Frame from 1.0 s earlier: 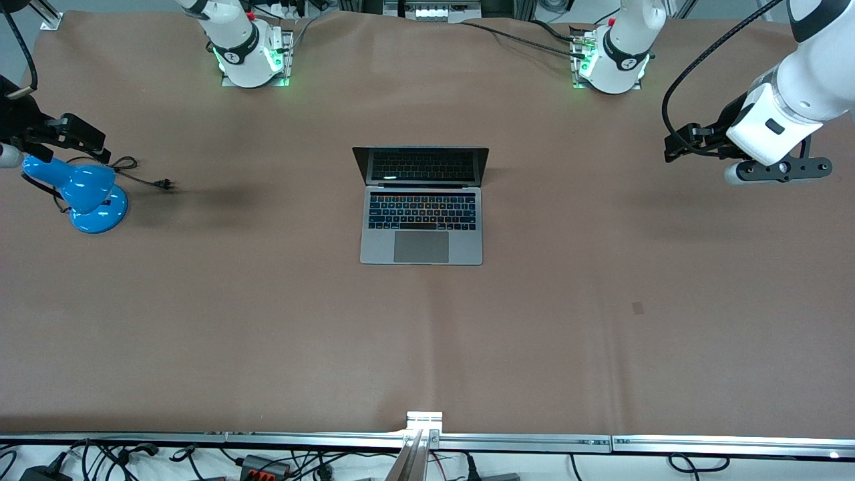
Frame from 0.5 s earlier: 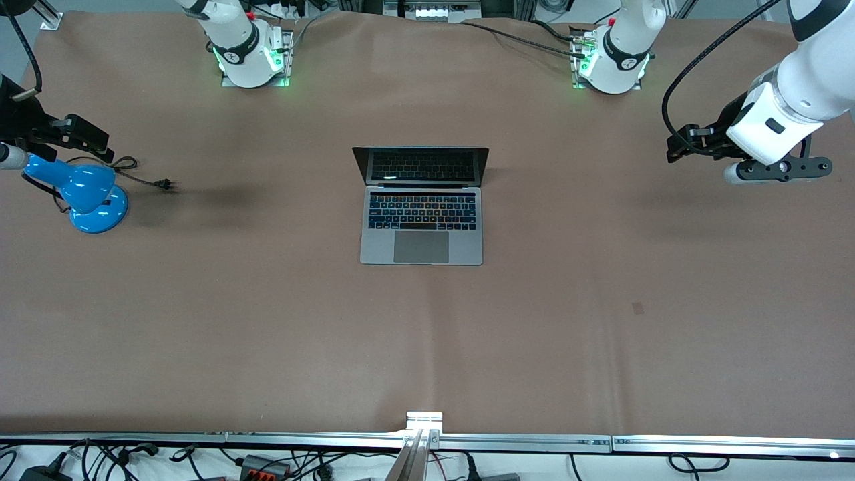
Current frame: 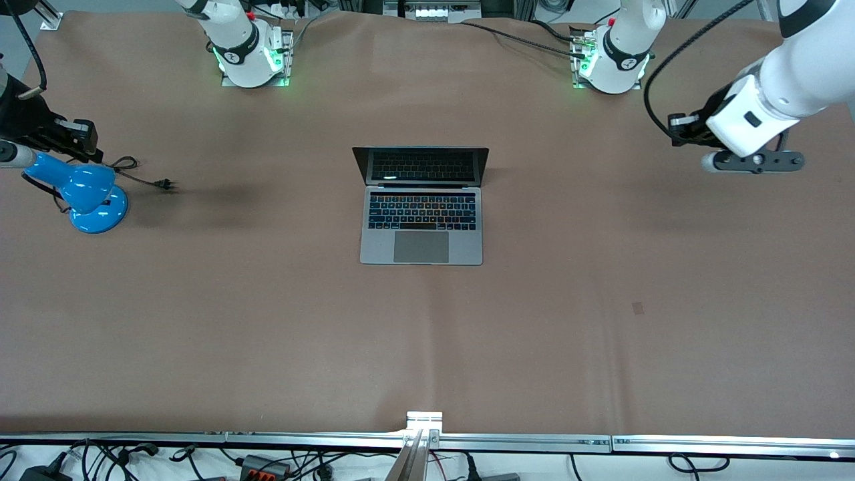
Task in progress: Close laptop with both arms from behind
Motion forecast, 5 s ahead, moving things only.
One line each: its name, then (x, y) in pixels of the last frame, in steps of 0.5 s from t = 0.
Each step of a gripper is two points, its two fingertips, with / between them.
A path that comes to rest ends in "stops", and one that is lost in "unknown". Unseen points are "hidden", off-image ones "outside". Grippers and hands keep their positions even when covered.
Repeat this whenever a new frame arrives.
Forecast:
silver laptop: (421, 206) (421, 206) (421, 206) (421, 206) (421, 206) (421, 206) (421, 215) (421, 224) stops
robot's left gripper: (672, 142)/(676, 142) (574, 143)/(575, 143) (496, 134)/(497, 134) (489, 133)/(490, 134) (485, 133)/(485, 133) (477, 145)/(477, 146) (476, 171)/(477, 171) (479, 199)/(479, 199) (479, 216)/(479, 216) (470, 224)/(470, 224) (474, 231)/(474, 231)
robot's right gripper: (88, 159)/(101, 159) (139, 155)/(139, 155) (263, 142)/(264, 142) (334, 119)/(335, 119) (347, 118)/(348, 118) (358, 138)/(359, 138) (359, 161)/(360, 161) (368, 191)/(369, 191) (363, 229)/(363, 229) (369, 249)/(369, 249) (370, 250)/(370, 250)

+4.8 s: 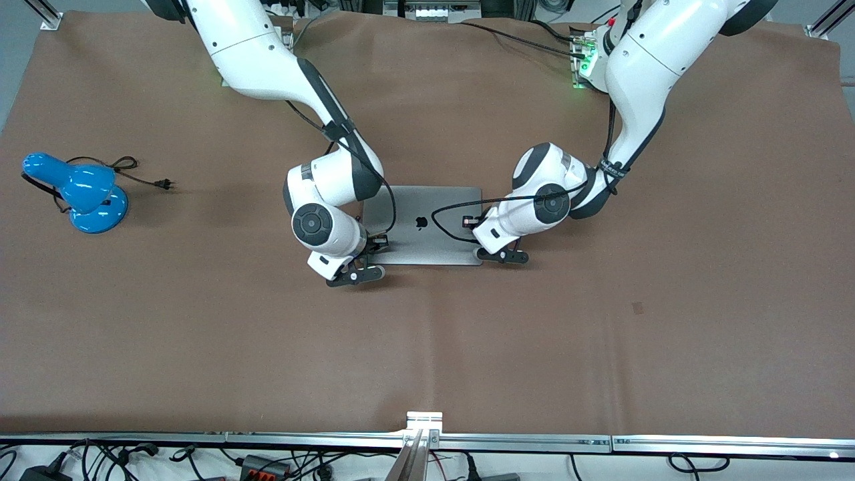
robot's left gripper: (472, 229)/(472, 229) (497, 229)/(497, 229) (591, 218)/(596, 218) (716, 194)/(749, 203) (717, 175)/(769, 178) stops
robot's right gripper: (370, 250)/(370, 250) (370, 254)/(370, 254) (318, 257)/(318, 257) (244, 240)/(256, 239) (164, 233)/(213, 234) (88, 240)/(141, 244) (44, 233)/(96, 235) (51, 207)/(104, 210) (67, 179)/(118, 181) stops

